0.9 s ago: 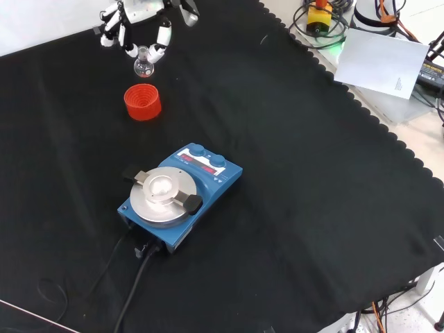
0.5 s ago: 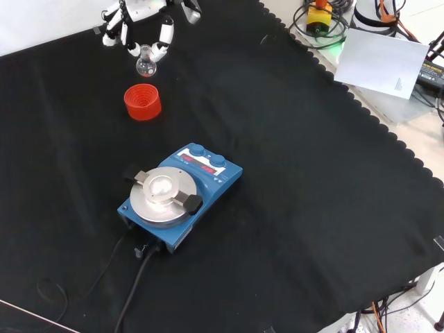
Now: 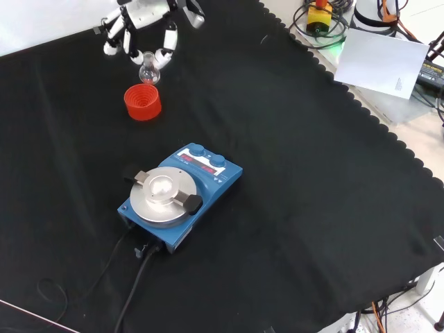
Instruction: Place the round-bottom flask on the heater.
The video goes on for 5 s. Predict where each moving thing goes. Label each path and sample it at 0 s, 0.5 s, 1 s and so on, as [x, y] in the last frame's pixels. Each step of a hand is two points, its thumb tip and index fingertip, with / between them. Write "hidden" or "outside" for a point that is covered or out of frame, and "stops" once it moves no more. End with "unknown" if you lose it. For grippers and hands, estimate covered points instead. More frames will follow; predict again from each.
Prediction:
clear round-bottom flask: [149, 70] [151, 83] [154, 96] [159, 111] [160, 124] [160, 135] [157, 143] [157, 155] [160, 163] [161, 168] [160, 173]
white robot hand: [157, 64]/[140, 60] [160, 76]/[142, 74] [164, 88]/[145, 87] [169, 103]/[149, 102] [171, 115]/[150, 116] [170, 126]/[150, 128] [167, 133]/[147, 136] [168, 145]/[147, 149] [171, 153]/[150, 159] [171, 158]/[150, 164] [170, 162]/[149, 168]

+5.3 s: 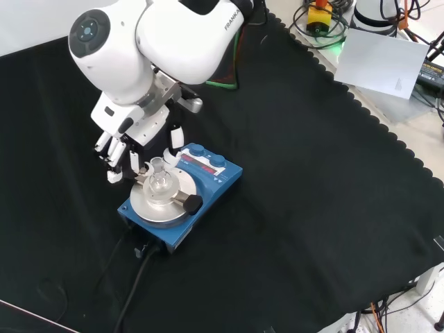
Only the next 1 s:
white robot hand: [169, 164]/[148, 171] [173, 168]/[152, 175] [172, 169]/[137, 180]

